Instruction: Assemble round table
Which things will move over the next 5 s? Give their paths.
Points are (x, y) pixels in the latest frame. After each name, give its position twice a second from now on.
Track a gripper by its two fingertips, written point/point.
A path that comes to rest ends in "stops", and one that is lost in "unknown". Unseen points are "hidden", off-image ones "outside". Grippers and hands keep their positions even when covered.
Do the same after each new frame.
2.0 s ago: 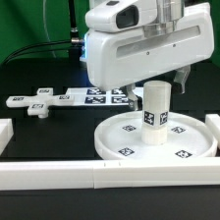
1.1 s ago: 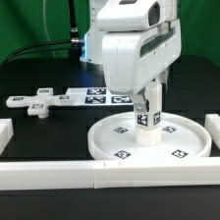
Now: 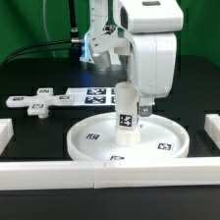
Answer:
white cylindrical table leg: (128, 109) (128, 108) (128, 109) (128, 109) (130, 108) (130, 108) (134, 108) (143, 108) (151, 108) (155, 108) (159, 108)
white round tabletop: (128, 141) (128, 141) (129, 141) (129, 141) (130, 140) (131, 139) (135, 139) (144, 139) (152, 140) (155, 140) (156, 140)
gripper: (143, 113)/(134, 98) (142, 107)/(133, 92) (136, 108)/(129, 93) (133, 105)/(130, 95) (129, 105)/(137, 95) (125, 104)/(141, 97) (123, 103)/(146, 98) (128, 102)/(154, 100) (137, 100)/(162, 101) (146, 98)/(164, 103) (152, 97)/(163, 104)

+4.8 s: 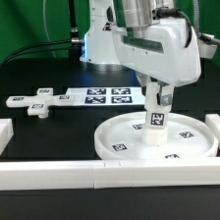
white cylindrical table leg: (158, 108) (161, 108) (158, 108) (155, 109) (156, 109) (155, 109) (155, 109) (156, 109) (156, 109) (155, 109) (151, 109)
gripper: (149, 97)/(163, 103) (156, 97)/(162, 104) (162, 97)/(157, 105) (166, 95)/(156, 108) (162, 94)/(163, 107) (156, 93)/(178, 102) (148, 95)/(183, 99) (139, 99)/(182, 95) (137, 101)/(177, 91) (140, 102)/(172, 90) (144, 106)/(163, 91)

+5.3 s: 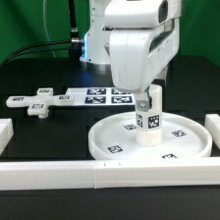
white cylindrical table leg: (149, 109) (138, 110) (126, 109) (118, 109) (115, 109) (105, 110) (92, 110) (93, 110) (92, 110) (87, 109) (85, 109)
white round tabletop: (150, 141) (140, 141) (128, 141) (120, 140) (116, 140) (106, 141) (95, 141) (93, 141) (93, 141) (89, 140) (87, 140)
gripper: (146, 108)/(157, 92) (148, 103)/(151, 99) (144, 100)/(144, 100) (132, 100)/(135, 95) (118, 105)/(128, 89) (109, 107)/(121, 91) (107, 103)/(110, 98) (111, 98)/(111, 98) (99, 103)/(105, 95) (87, 104)/(101, 88) (70, 106)/(84, 90)

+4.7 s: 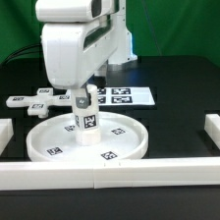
white cylindrical table leg: (85, 109) (85, 109) (86, 110) (84, 110) (81, 111) (82, 111) (89, 111) (90, 111) (93, 111) (95, 111) (99, 110)
white round tabletop: (88, 140) (86, 140) (86, 141) (84, 141) (82, 142) (83, 142) (91, 142) (92, 142) (95, 142) (96, 142) (100, 141)
gripper: (85, 105)/(98, 89) (65, 108)/(80, 91) (74, 108)/(88, 92) (73, 109)/(85, 95) (72, 107)/(82, 97) (68, 106)/(89, 97) (74, 103)/(100, 99) (77, 101)/(102, 100) (81, 99)/(101, 102) (87, 98)/(103, 103) (96, 97)/(99, 105)

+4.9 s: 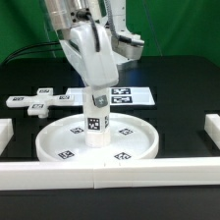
white cylindrical table leg: (97, 111) (109, 109) (120, 107) (123, 108) (121, 109) (122, 109) (124, 109) stops
white round tabletop: (97, 142) (109, 139) (122, 137) (124, 138) (121, 140) (122, 139) (124, 140) stops
gripper: (94, 97)/(100, 105) (109, 97)/(109, 105) (123, 94)/(115, 103) (132, 91)/(120, 104) (128, 90)/(128, 105) (128, 81)/(159, 89) (129, 82)/(163, 88) (125, 72)/(165, 71) (110, 73)/(151, 68) (90, 74)/(131, 68) (77, 83)/(116, 70)

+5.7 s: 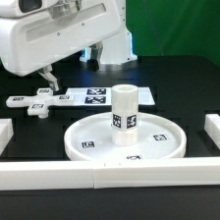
gripper: (61, 88)/(92, 72) (44, 86)/(75, 74) (42, 79)/(72, 73) (25, 84)/(55, 79) (23, 85)/(53, 79) (25, 99)/(52, 91) (27, 101)/(54, 92) (24, 103)/(50, 94) (25, 103)/(51, 94) (27, 107)/(52, 98) (28, 109)/(52, 99)

